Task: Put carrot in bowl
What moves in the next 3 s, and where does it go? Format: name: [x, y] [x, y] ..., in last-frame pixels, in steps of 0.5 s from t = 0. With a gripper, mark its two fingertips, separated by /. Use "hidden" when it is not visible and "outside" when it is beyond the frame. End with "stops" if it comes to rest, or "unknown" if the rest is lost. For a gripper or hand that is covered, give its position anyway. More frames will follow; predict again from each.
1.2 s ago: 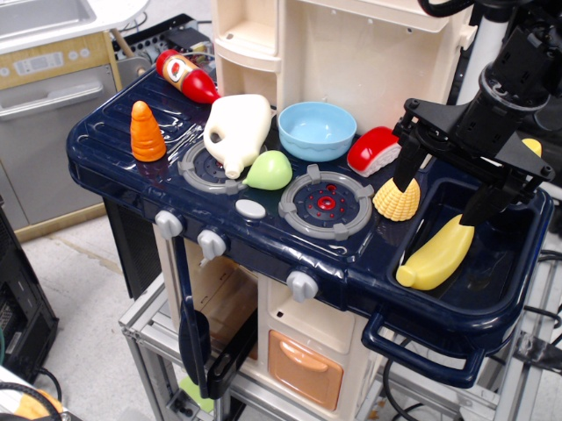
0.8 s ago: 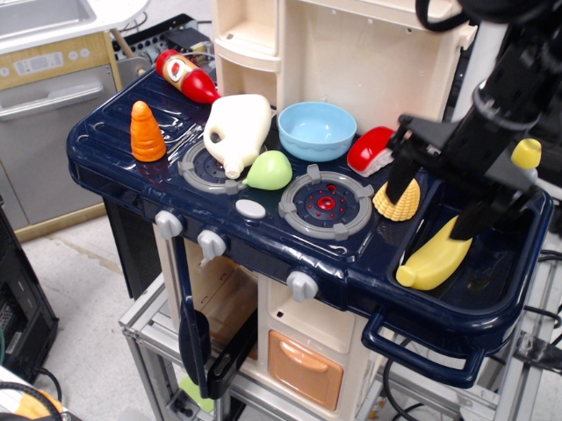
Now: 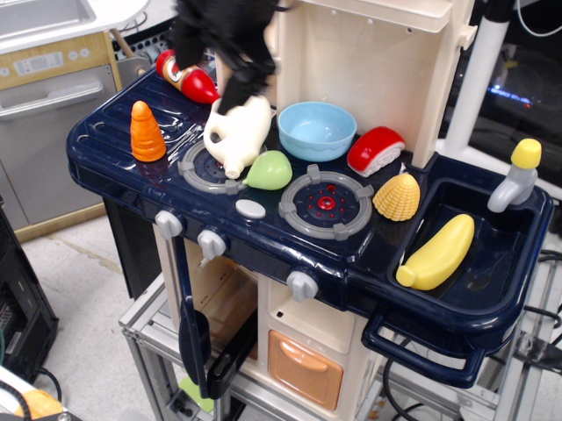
orange toy carrot: [147, 134] [147, 134] [146, 134] [161, 124] [207, 106] [273, 88] [291, 86]
black robot gripper: [182, 68]/[222, 112] [125, 74]/[162, 112] [127, 109]/[153, 136] [144, 115]/[166, 135] [189, 99]/[215, 117] [255, 82]/[283, 101] [272, 82]/[301, 103]

